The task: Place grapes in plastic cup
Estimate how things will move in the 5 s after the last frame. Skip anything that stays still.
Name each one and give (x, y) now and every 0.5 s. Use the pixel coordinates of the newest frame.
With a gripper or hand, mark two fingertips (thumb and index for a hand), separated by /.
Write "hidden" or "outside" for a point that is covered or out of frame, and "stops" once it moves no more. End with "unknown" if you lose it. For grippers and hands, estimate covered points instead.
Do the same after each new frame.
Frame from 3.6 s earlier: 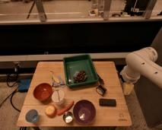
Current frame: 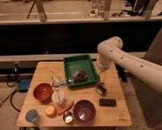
robot's right gripper: (100, 83)/(94, 67) (96, 83)/(90, 68) (91, 82)/(85, 67) (87, 81)/(81, 67) (84, 81)/(78, 66) (82, 81)/(76, 66) (81, 77)/(70, 65) (84, 76)/(72, 67) (86, 78)/(74, 70) (87, 81)/(74, 74) (82, 82)/(73, 77)

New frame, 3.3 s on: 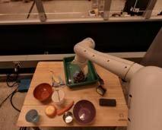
human hand: outside outside outside outside outside outside outside outside outside (123, 5)/(121, 6) (114, 16)/(112, 17)
robot's right gripper: (83, 76)/(70, 66) (86, 77)/(73, 69) (87, 80)/(74, 73) (85, 82)/(73, 76) (80, 82)/(74, 78) (81, 80)/(74, 77) (78, 77)/(77, 76) (78, 74)/(76, 73) (76, 73)/(74, 73) (74, 73)/(72, 72) (74, 74)/(69, 71)

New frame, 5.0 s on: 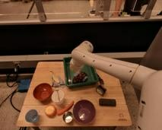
bunch of dark red grapes: (79, 78) (79, 78) (79, 78) (79, 78) (78, 78) (77, 78) (77, 78) (75, 78) (72, 79) (70, 79) (68, 79)
blue-grey sponge: (81, 77) (81, 77) (81, 77) (81, 77) (80, 77) (79, 77) (78, 77) stops
human hand: (114, 16)/(112, 17) (115, 15)/(112, 16) (130, 6)/(127, 7) (132, 11)/(135, 13) (120, 10)/(122, 12) (109, 8)/(109, 11) (98, 6)/(96, 9) outside outside outside outside
robot's right gripper: (74, 74)/(69, 71) (80, 77)/(67, 70) (81, 78)/(69, 72) (82, 80)/(68, 73) (80, 80)/(73, 76) (76, 77)/(75, 77) (76, 77)/(74, 76) (73, 74)/(72, 73) (70, 74)/(69, 73) (67, 75)/(66, 74) (65, 76)/(64, 75)

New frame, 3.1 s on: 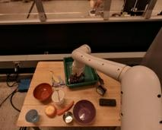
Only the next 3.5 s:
bunch of dark red grapes: (76, 78) (74, 78) (72, 79) (69, 79) (67, 79) (65, 80) (63, 80) (60, 80)
robot's right gripper: (75, 77)/(73, 76) (73, 74)/(72, 74) (70, 74)/(69, 74) (67, 75)/(66, 74) (64, 76)/(63, 75) (62, 77)/(61, 76) (60, 78)/(59, 77) (58, 78)/(57, 78)

